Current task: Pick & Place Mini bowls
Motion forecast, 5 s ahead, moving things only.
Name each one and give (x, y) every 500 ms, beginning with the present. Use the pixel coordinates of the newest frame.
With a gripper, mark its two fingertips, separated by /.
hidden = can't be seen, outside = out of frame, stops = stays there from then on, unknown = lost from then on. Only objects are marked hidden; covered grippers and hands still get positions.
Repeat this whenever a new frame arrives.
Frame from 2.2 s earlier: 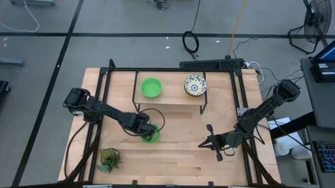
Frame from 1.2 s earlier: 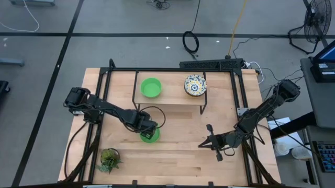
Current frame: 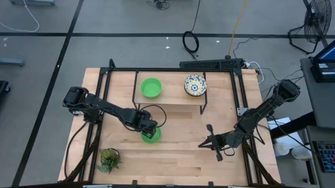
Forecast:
green mini bowl: (151, 134) (151, 134) (151, 135) (151, 132) (150, 121) (148, 98) (150, 77) (151, 75) (151, 80) (150, 82) (148, 84)
robot's left gripper: (141, 126)/(146, 130) (141, 127)/(145, 130) (143, 129)/(143, 129) (144, 127)/(144, 127) (142, 118)/(142, 118) (139, 93)/(139, 93) (144, 67)/(144, 67) (139, 72)/(139, 72) (140, 76)/(140, 76) (137, 78)/(137, 78) (139, 80)/(139, 80)

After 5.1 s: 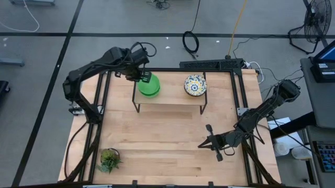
green mini bowl: (150, 87) (149, 88) (148, 89) (146, 89) (142, 87) (147, 84) (150, 84) stops
robot's left gripper: (139, 80)/(139, 80) (138, 84)/(138, 84) (137, 88)/(137, 88) (137, 89)/(138, 89) (138, 83)/(138, 83) (139, 76)/(139, 76) (147, 75)/(147, 75) (138, 104)/(138, 105) (138, 121)/(138, 121) (131, 129)/(131, 129) (133, 127)/(133, 127)
robot's right gripper: (198, 147)/(198, 147) (198, 147)/(198, 147) (198, 147)/(198, 147) (198, 147)/(198, 147) (198, 147)/(198, 147) (198, 147)/(198, 147) (198, 147)/(198, 147) (209, 145)/(209, 145) (216, 126)/(216, 126) (220, 138)/(220, 138) (221, 139)/(221, 139)

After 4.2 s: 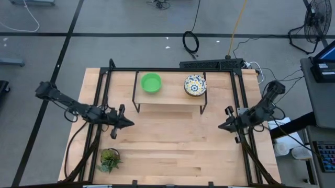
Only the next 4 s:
robot's right gripper: (217, 127)/(217, 127) (221, 139)/(221, 139) stops

